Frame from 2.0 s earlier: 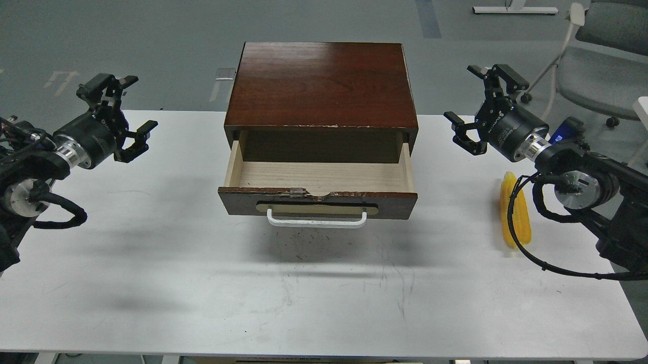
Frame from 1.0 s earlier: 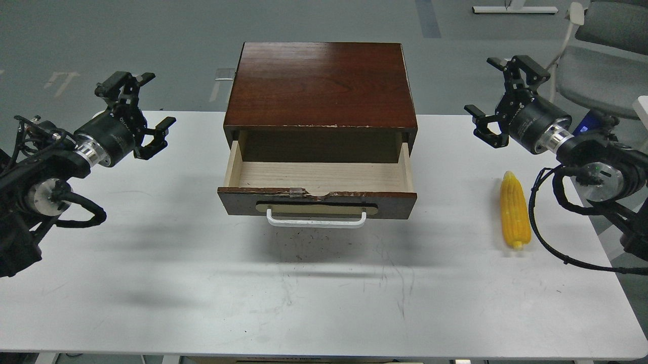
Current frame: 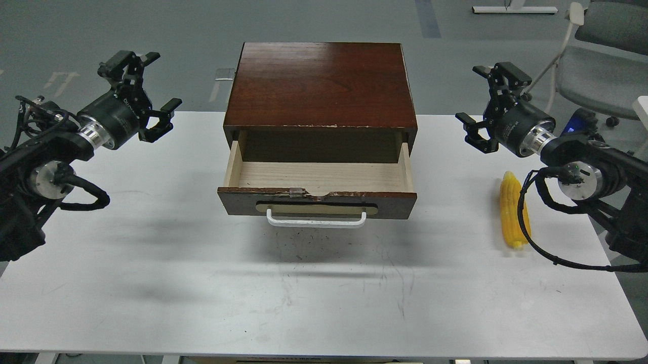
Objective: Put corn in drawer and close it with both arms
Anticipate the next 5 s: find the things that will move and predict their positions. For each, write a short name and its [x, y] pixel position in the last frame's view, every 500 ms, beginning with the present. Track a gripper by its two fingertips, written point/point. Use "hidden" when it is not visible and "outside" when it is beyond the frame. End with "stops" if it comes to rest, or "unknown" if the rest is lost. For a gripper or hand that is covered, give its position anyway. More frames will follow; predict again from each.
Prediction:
yellow corn cob: [515, 210] [515, 210] [515, 210] [515, 210] [515, 210] [515, 210] [515, 210] [517, 210] [523, 201] [516, 139] [469, 32]
robot's left gripper: [152, 50]/[175, 93] [142, 39]/[165, 83] [141, 41]/[165, 84] [130, 35]/[155, 79] [149, 45]/[171, 88] [161, 59]/[178, 101] [158, 62]/[174, 105] [162, 50]/[178, 94] [164, 47]/[180, 91] [164, 35]/[179, 81] [168, 28]/[183, 74]
robot's right gripper: [478, 70]/[460, 113] [465, 69]/[448, 113] [471, 58]/[465, 100] outside/[581, 36] [547, 105]/[580, 118] [585, 156]/[619, 177] [523, 198]/[557, 211] [506, 198]/[536, 208] [523, 201]/[523, 201] [524, 120]/[524, 120] [459, 17]/[459, 17]

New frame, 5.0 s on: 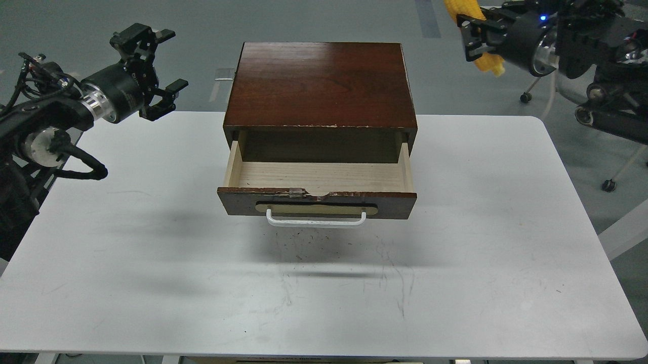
yellow corn cob: [473, 32] [364, 22] [313, 57] [286, 101] [298, 119] [310, 141] [312, 167] [309, 180] stops
robot's left gripper: [168, 28]/[183, 74] [168, 27]/[183, 73] [166, 25]/[181, 71] [166, 26]/[181, 72] [170, 24]/[185, 71] [168, 25]/[183, 71] [169, 25]/[184, 72] [168, 25]/[182, 71] [166, 25]/[181, 71] [167, 23]/[183, 70] [161, 11]/[180, 59]
robot's right gripper: [463, 18]/[463, 18] [369, 28]/[369, 28] [322, 59]/[322, 59] [293, 99]/[293, 99] [309, 120]/[309, 120] [322, 148]/[320, 132] [322, 170]/[318, 119] [305, 143]/[311, 91] outside [525, 11]/[503, 61] [516, 56]/[495, 101]

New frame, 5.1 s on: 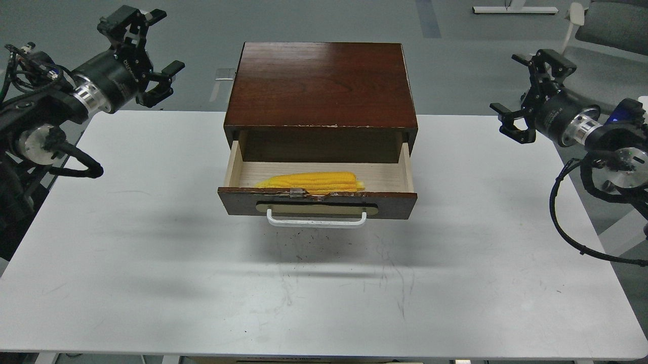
yellow corn cob: [310, 184] [310, 184] [310, 184] [310, 184] [310, 184] [310, 184] [310, 184] [310, 183] [311, 172] [312, 155] [312, 142]
wooden drawer with white handle: [318, 180] [318, 180] [318, 180] [318, 180] [318, 180] [318, 180] [318, 180] [318, 179] [319, 170] [320, 155] [319, 144]
robot's left gripper: [158, 7]/[178, 55] outside/[167, 24] [256, 100]/[253, 96] [286, 260]/[286, 260] [312, 275]/[312, 275] [318, 250]/[318, 250] [313, 240]/[313, 240] [312, 231]/[312, 231] [309, 213]/[309, 213] [313, 198]/[313, 198] [307, 184]/[307, 184]
robot's right gripper: [517, 58]/[495, 103] [519, 62]/[497, 106] [521, 66]/[500, 110] [524, 80]/[504, 123] stops

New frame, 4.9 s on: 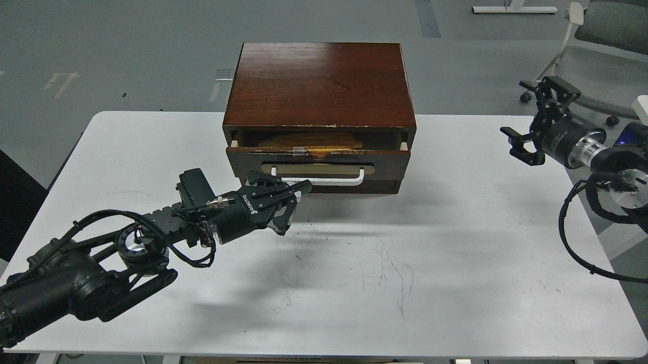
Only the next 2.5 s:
wooden drawer with white handle: [319, 145] [319, 136] [320, 130] stops
robot's left gripper: [308, 186]/[308, 186] [305, 174]/[305, 174] [306, 168]/[306, 168] [311, 166]/[311, 166] [305, 226]/[302, 220] [176, 3]/[160, 20]

